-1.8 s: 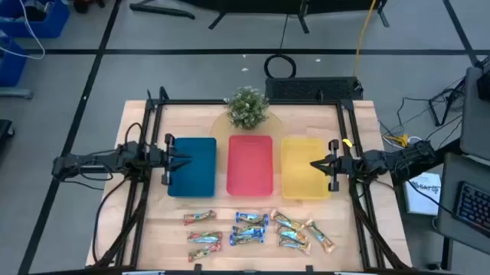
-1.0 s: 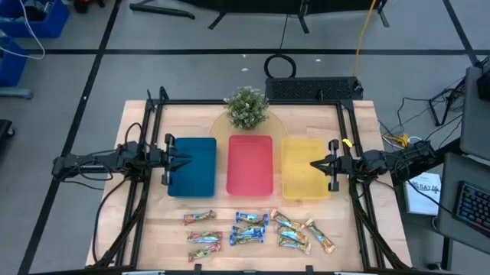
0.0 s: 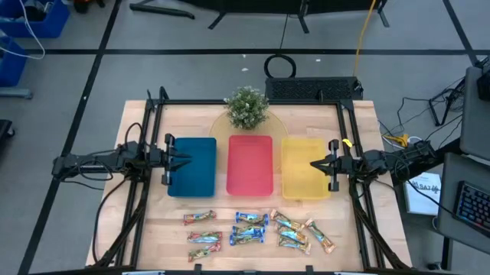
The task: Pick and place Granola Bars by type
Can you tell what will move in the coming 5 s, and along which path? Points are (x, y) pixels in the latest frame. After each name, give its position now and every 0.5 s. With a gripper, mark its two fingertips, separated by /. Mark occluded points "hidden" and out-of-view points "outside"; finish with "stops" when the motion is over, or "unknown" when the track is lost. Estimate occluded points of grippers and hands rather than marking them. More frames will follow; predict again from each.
robot's left gripper: (192, 157)/(192, 161) (192, 157)/(192, 161) (192, 157)/(192, 161) (192, 157)/(192, 161) (192, 157)/(192, 161) (192, 157)/(192, 161) (191, 156)/(190, 159) (198, 162)/(197, 165) (183, 197)/(183, 200) (193, 222)/(193, 228) (197, 213)/(197, 225)

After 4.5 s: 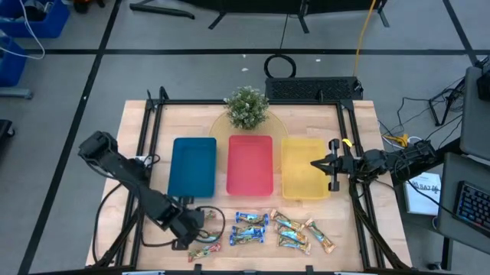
red-ended granola bar: (199, 217) hidden hidden hidden hidden hidden hidden hidden hidden hidden (193, 160)
robot's left gripper: (193, 222)/(193, 228) (197, 213)/(197, 225) (194, 215)/(194, 226) (192, 221)/(192, 223) (196, 192)/(196, 195) (191, 162)/(191, 165) (190, 162)/(189, 165) (193, 159)/(194, 165) (197, 214)/(197, 223) (196, 226)/(197, 245) (198, 223)/(197, 242)

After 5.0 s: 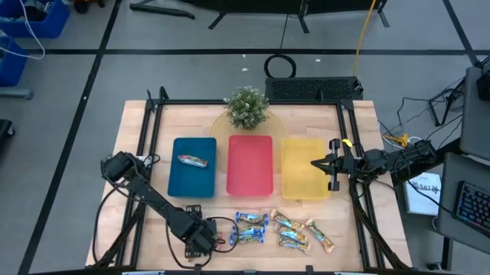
red-ended granola bar: (204, 237) (204, 211) (203, 185) (202, 159) (196, 170) (192, 175) hidden (192, 176) stops
robot's left gripper: (198, 223)/(197, 242) (198, 226)/(198, 233) (203, 219)/(202, 223) (195, 158)/(197, 161) (181, 170)/(182, 174) (183, 174)/(185, 179) (191, 171)/(195, 186) (200, 215)/(202, 233) (196, 245)/(197, 263) (199, 239)/(199, 257) (198, 237)/(197, 253)

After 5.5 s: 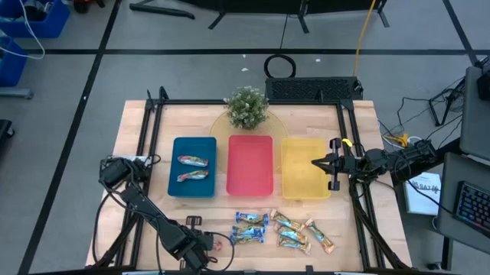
red-ended granola bar: (204, 247) hidden hidden (191, 170) stops
robot's left gripper: (198, 240)/(197, 245) (190, 187)/(191, 192) (188, 157)/(189, 161) (181, 167)/(181, 171) (181, 168)/(182, 175) (191, 169)/(193, 182) (207, 213)/(207, 214) (209, 180)/(208, 180) (192, 173)/(192, 173) (196, 171)/(196, 172) (197, 173)/(197, 174)
robot's right gripper: (311, 162)/(311, 162) (311, 162)/(311, 162) (311, 162)/(311, 162) (310, 163)/(310, 163) (310, 163)/(310, 163) (310, 163)/(310, 163) (310, 164)/(310, 164) (309, 164)/(309, 164) (307, 166)/(307, 166) (301, 154)/(301, 154) (286, 176)/(286, 176)

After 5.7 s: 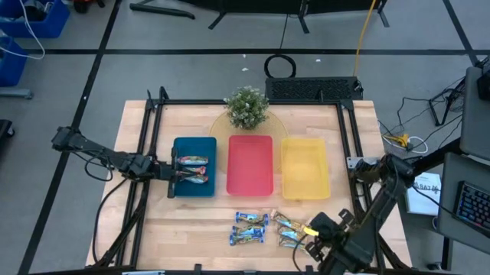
orange-ended granola bar: (320, 236) (320, 236) (320, 236) hidden hidden hidden hidden (258, 154) hidden hidden (253, 163)
robot's right gripper: (322, 227)/(322, 226) (318, 238)/(328, 229) (319, 243)/(329, 234) (322, 239)/(330, 231) (324, 232)/(326, 229) (310, 218)/(312, 215) (268, 201)/(269, 198) (263, 160)/(263, 158) (256, 161)/(256, 158) (256, 163)/(256, 160) (266, 163)/(268, 154)

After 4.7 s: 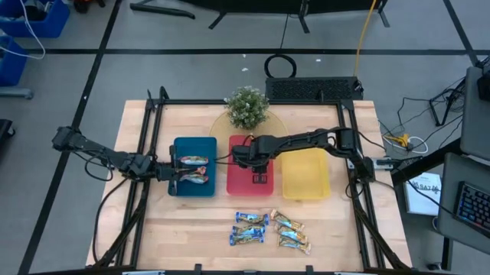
orange-ended granola bar: (294, 244) (294, 244) (294, 244) (294, 244) hidden hidden hidden hidden hidden (254, 169) (254, 170)
robot's right gripper: (259, 166)/(259, 160) (282, 173)/(285, 164) (291, 223)/(294, 214) (277, 229)/(280, 220) (293, 250)/(294, 241) (290, 247)/(291, 239) (288, 253)/(288, 248) (283, 253)/(283, 251) (255, 215)/(256, 214) (249, 167)/(249, 166) (251, 171)/(251, 168)

